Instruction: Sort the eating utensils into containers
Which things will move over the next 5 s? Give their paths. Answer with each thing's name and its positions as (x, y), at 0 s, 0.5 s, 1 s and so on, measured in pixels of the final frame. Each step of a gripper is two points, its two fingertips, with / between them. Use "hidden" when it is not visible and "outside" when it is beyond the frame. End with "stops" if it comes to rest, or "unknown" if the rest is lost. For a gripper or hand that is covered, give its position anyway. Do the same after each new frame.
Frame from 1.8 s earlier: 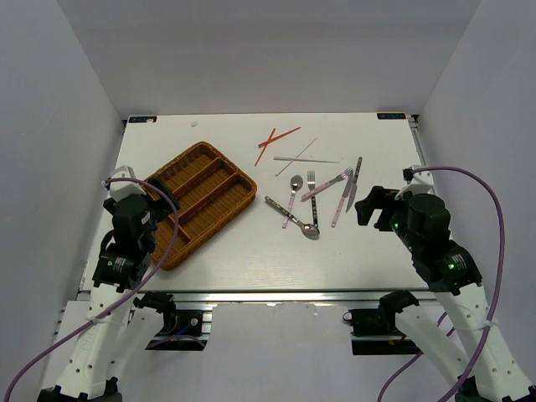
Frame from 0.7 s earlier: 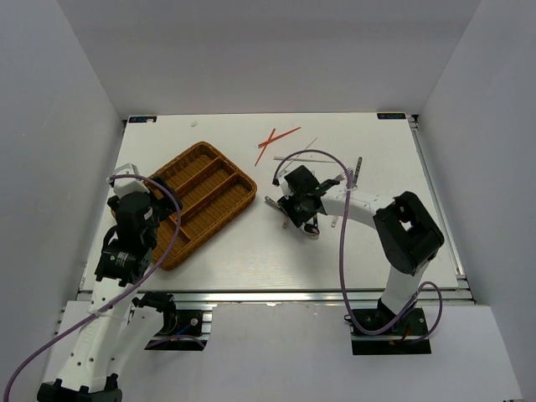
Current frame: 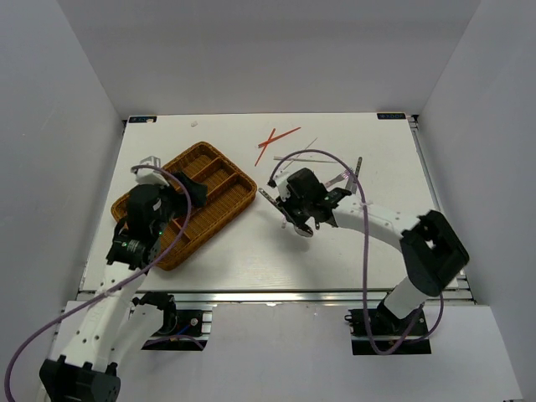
dark-handled spoon: (286, 213) (272, 219) (253, 212) (216, 178) (170, 161) (176, 172) (179, 174) (181, 176) stops
pink-handled spoon: (291, 201) hidden hidden (291, 201) (291, 201) (291, 201) (291, 201) (291, 201) (291, 201) (289, 204) (273, 208)
robot's left gripper: (183, 195)/(207, 187) (239, 201)/(253, 194) (247, 193)/(249, 192) (180, 162)/(181, 160) (147, 155)/(147, 153) (157, 168)/(157, 166) (161, 177)/(161, 152) (161, 184)/(165, 159) (151, 175)/(170, 154) (149, 207)/(175, 194) (154, 206)/(179, 194)
robot's right gripper: (287, 218)/(289, 217) (262, 223)/(263, 221) (258, 225)/(259, 223) (278, 208)/(303, 199) (292, 220)/(317, 212) (291, 223)/(315, 213) (288, 227)/(312, 216) (283, 223)/(308, 214) (305, 203)/(320, 203) (286, 202)/(301, 202) (289, 204)/(289, 204)

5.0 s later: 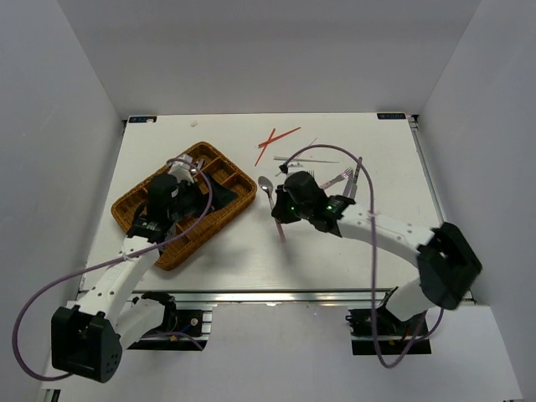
pink-handled spoon: (272, 209) (259, 218) (256, 215) (224, 195) (181, 168) (169, 167) (178, 179) stops
robot's left gripper: (218, 201)/(236, 194) (236, 187)/(246, 177) (247, 185)/(247, 185) (212, 171)/(212, 171) (143, 154)/(143, 154) (144, 166)/(144, 166) (154, 175)/(146, 153) (142, 159)/(149, 133) (147, 208)/(172, 194) (153, 209)/(179, 197) (157, 210)/(183, 199)
robot's right gripper: (275, 212)/(275, 212) (262, 221)/(263, 220) (255, 220)/(257, 218) (260, 205)/(284, 193) (283, 203)/(308, 194) (283, 207)/(308, 196) (284, 208)/(309, 196) (297, 202)/(323, 199) (307, 194)/(332, 199) (313, 181)/(328, 188) (322, 186)/(331, 191)

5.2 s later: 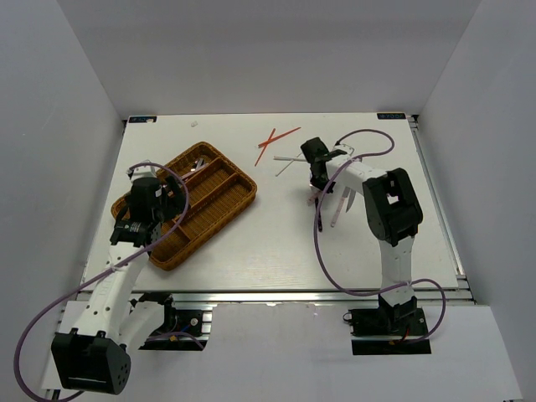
pink-handled fork: (327, 183) (324, 177) (254, 209) (230, 208) (194, 179) (186, 176) (205, 194) stops
robot's left gripper: (157, 210)/(183, 199) (166, 203)/(191, 193) (210, 188)/(226, 183) (218, 191)/(227, 189) (204, 188)/(204, 188) (155, 186)/(155, 186) (166, 193)/(166, 187) (169, 206)/(173, 181) (159, 186)/(177, 164) (167, 197)/(191, 184) (168, 205)/(192, 193)
robot's right gripper: (324, 187)/(328, 189) (324, 179)/(326, 180) (264, 207)/(266, 206) (240, 220)/(242, 217) (244, 215)/(266, 196) (280, 204)/(307, 193) (288, 208)/(314, 198) (292, 207)/(318, 200) (307, 205)/(323, 204) (309, 206)/(319, 205) (317, 196)/(334, 195)

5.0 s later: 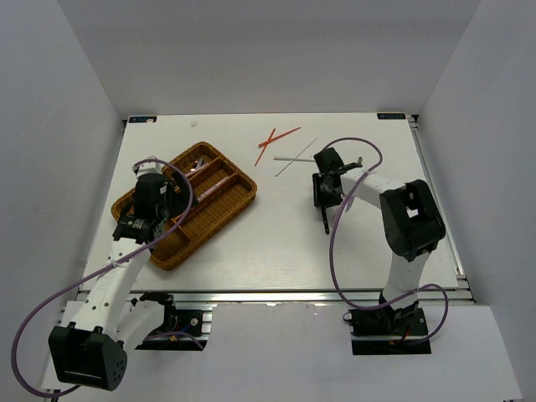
black-handled fork: (322, 204) (299, 208) (274, 205) (266, 214) (258, 216) (250, 208) (205, 178) (197, 183) (204, 192) stops
robot's left gripper: (168, 205)/(193, 194) (208, 199)/(226, 190) (227, 188)/(243, 183) (233, 191)/(246, 188) (243, 189)/(243, 189) (223, 186)/(223, 186) (161, 181)/(161, 181) (166, 202)/(166, 196) (165, 200)/(171, 173) (170, 198)/(196, 186) (170, 210)/(197, 202)
robot's right gripper: (318, 206)/(326, 205) (297, 209)/(299, 209) (273, 208)/(274, 207) (266, 218)/(267, 216) (257, 220)/(258, 219) (257, 218)/(280, 206) (296, 204)/(322, 198) (303, 206)/(329, 199) (308, 205)/(334, 201) (346, 203)/(358, 206) (334, 206)/(345, 209)

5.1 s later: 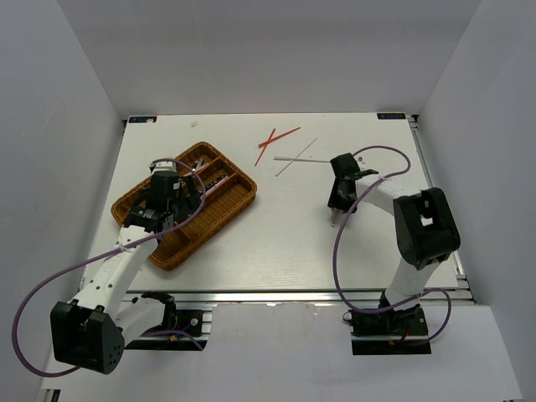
pink-handled knife: (343, 199) (293, 188) (236, 176) (205, 187) (205, 206) (213, 209) (220, 213) stops
dark-handled knife: (354, 184) (354, 184) (354, 184) (354, 184) (354, 184) (354, 184) (354, 184) (354, 184) (354, 184) (352, 189) (348, 197)
robot's left gripper: (170, 210)/(197, 202) (169, 210)/(196, 202) (138, 204)/(165, 189) (121, 207)/(148, 188) (123, 207)/(150, 188) (123, 207)/(149, 188) (123, 207)/(150, 188) (125, 206)/(152, 188) (132, 206)/(159, 189) stops
robot's right gripper: (335, 207)/(345, 210) (334, 207)/(334, 207) (252, 191)/(252, 190) (222, 205)/(222, 204) (225, 200)/(224, 199) (231, 203)/(227, 198) (230, 189)/(226, 164) (346, 93)/(372, 99) (348, 155)/(361, 158) (353, 165)/(362, 168) (356, 177)/(357, 178)

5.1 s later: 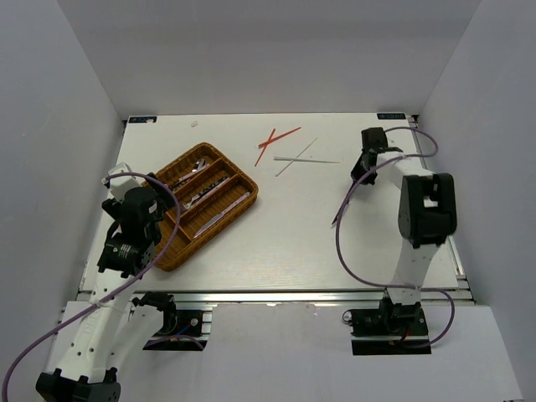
dark-handled knife: (348, 199) (271, 197) (222, 200) (215, 208) stops
robot's left gripper: (133, 205)/(160, 189) (128, 207)/(155, 189) (126, 207)/(152, 189) (125, 207)/(152, 189) (138, 201)/(166, 187) (244, 131)/(268, 139) (272, 148)/(287, 160) (280, 143)/(289, 153) (279, 154)/(287, 164) (281, 155)/(289, 164) (284, 158)/(288, 165)
robot's right gripper: (356, 179)/(357, 180) (288, 178)/(289, 179) (243, 178)/(243, 179) (237, 180)/(244, 192) (263, 152)/(279, 167) (322, 196)/(346, 200) (326, 220)/(349, 218) (325, 226)/(347, 222) stops

